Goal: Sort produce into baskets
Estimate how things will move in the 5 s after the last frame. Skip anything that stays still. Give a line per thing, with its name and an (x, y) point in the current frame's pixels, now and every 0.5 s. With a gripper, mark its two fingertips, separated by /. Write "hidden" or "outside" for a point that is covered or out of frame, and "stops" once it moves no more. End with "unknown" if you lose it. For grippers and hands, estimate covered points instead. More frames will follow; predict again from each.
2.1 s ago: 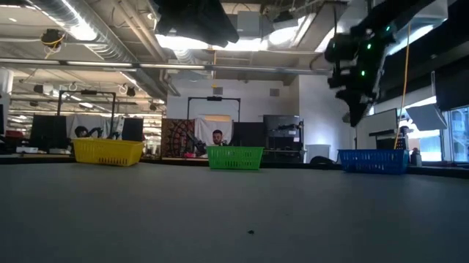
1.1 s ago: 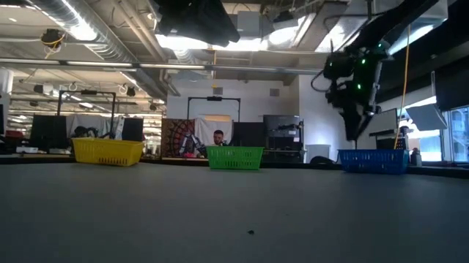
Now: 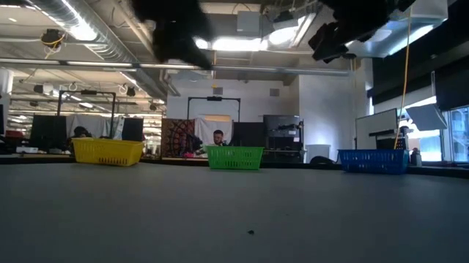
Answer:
round green produce piece: hidden hidden hidden hidden hidden hidden hidden hidden (7, 66) (137, 83) (236, 96)
robot's left gripper: (214, 65)/(216, 39) (52, 41)/outside outside outside outside outside outside outside (10, 77)/(1, 68) (199, 86)/(200, 83) (246, 91)/(248, 91)
robot's right gripper: (333, 44)/(317, 57) (345, 44)/(326, 58) (344, 46)/(325, 59) (347, 49)/(328, 62) (347, 49)/(328, 62) (347, 49)/(328, 62) (347, 49)/(328, 62) (349, 52)/(330, 65) (345, 64)/(332, 76) (338, 69)/(325, 81) (345, 87)/(332, 97)

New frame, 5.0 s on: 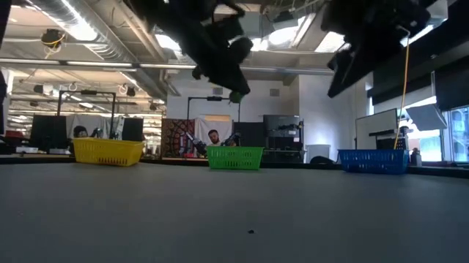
round green produce piece: (236, 96) (232, 124) (224, 137) hidden hidden hidden hidden hidden hidden hidden hidden
small reddish fruit: hidden hidden hidden hidden hidden hidden hidden hidden hidden (437, 167) (397, 151)
robot's left gripper: (246, 91)/(248, 91) (239, 120)/(241, 120) (230, 130)/(236, 131) (231, 111)/(239, 110) (240, 94)/(248, 92) (241, 91)/(249, 89) (241, 92)/(249, 89) (241, 92)/(249, 89) (241, 91)/(249, 88) (226, 102)/(233, 103) (233, 121)/(235, 124)
robot's right gripper: (345, 87)/(332, 97) (353, 109)/(338, 116) (350, 108)/(335, 115) (420, 117)/(395, 127) outside/(466, 134) outside outside outside outside (424, 167)/(423, 167) (383, 140)/(383, 140)

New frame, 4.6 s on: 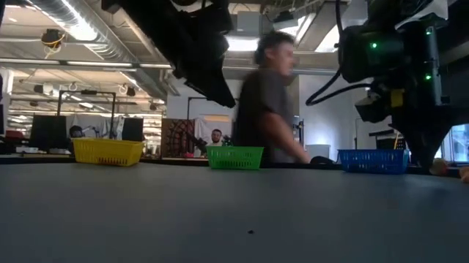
small reddish fruit: (437, 167) (387, 147) (374, 138) hidden hidden hidden hidden hidden hidden hidden hidden
robot's left gripper: (227, 103)/(233, 105) (236, 119)/(239, 121) (243, 108)/(247, 111) (243, 107)/(249, 109) (243, 107)/(248, 109) (245, 106)/(250, 108) (247, 104)/(252, 106) (248, 103)/(253, 104) (248, 103)/(253, 104) (250, 99)/(255, 101) (249, 103)/(253, 105)
robot's right gripper: (424, 164)/(424, 164) (368, 135)/(368, 135) (367, 134)/(367, 133) (372, 135)/(376, 132) (387, 129)/(392, 129) (416, 123)/(421, 124) (441, 140)/(443, 137) (459, 158)/(456, 151) outside/(463, 165) outside (460, 169)/(457, 168)

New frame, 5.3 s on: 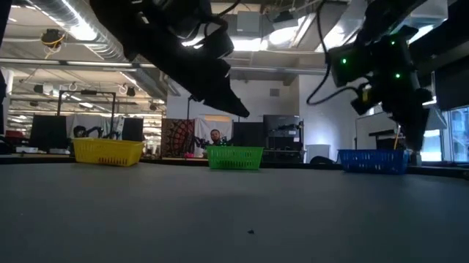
orange-brown produce piece: (413, 149) (382, 139) hidden hidden hidden hidden hidden hidden hidden hidden hidden
green cucumber: hidden hidden hidden hidden hidden hidden hidden hidden (313, 102) (272, 72) (260, 63)
robot's left gripper: (244, 113)/(248, 114) (237, 122)/(241, 124) (238, 121)/(241, 123) (240, 119)/(243, 121) (241, 118)/(244, 120) (241, 118)/(244, 120) (242, 115)/(246, 117) (242, 115)/(245, 117) (244, 92)/(248, 90) (252, 74)/(255, 68) (255, 64)/(258, 56)
robot's right gripper: (418, 148)/(417, 147) (379, 136)/(381, 136) (381, 143)/(389, 140) (416, 123)/(419, 123) (463, 150)/(461, 147) outside outside (446, 160)/(445, 160) (309, 103)/(309, 104) (270, 72)/(270, 73) (258, 66)/(258, 68)

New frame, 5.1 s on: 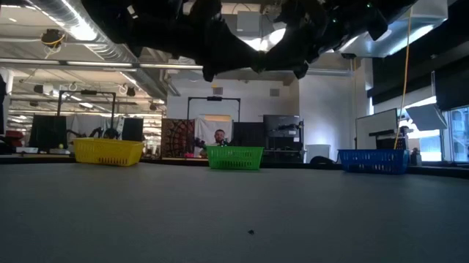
green cucumber: (259, 62) (257, 60) (257, 58) (257, 64) (242, 95) (231, 117) (226, 136) (226, 144) (225, 147) (224, 151) (222, 155)
robot's left gripper: (256, 62)/(258, 55) (258, 55)/(259, 51) (259, 50)/(259, 49) (256, 58)/(256, 58) (240, 90)/(241, 90) (229, 109)/(229, 109) (227, 131)/(227, 131) (227, 136)/(228, 136) (226, 135)/(229, 135) (228, 108)/(231, 107) (230, 114)/(232, 112)
robot's right gripper: (258, 65)/(258, 67) (256, 64)/(257, 66) (255, 60)/(255, 62) (273, 66)/(273, 75) (298, 96)/(298, 103) (301, 138)/(301, 141) (300, 143)/(302, 147) (299, 143)/(301, 146) (299, 143)/(301, 146) (305, 141)/(306, 144) (363, 110)/(360, 120)

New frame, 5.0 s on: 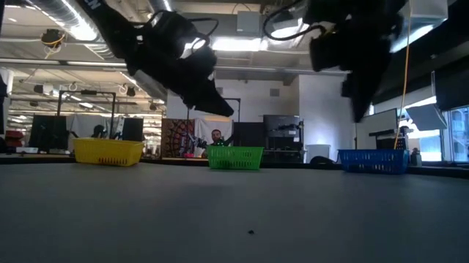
slim greyish produce piece: hidden hidden hidden hidden hidden hidden hidden (389, 108) (375, 109) (362, 120) (358, 130)
robot's left gripper: (230, 114)/(232, 112) (234, 112)/(235, 110) (235, 111)/(236, 108) (237, 107)/(238, 105) (238, 106)/(239, 104) (238, 106)/(239, 104) (238, 106)/(239, 104) (238, 106)/(239, 104) (238, 106)/(239, 104) (234, 112)/(235, 110) (234, 113)/(235, 111)
robot's right gripper: (363, 110)/(360, 120) outside outside outside outside outside outside (425, 125)/(422, 124) (378, 108)/(378, 107) (363, 123)/(364, 122) (362, 135)/(367, 132)

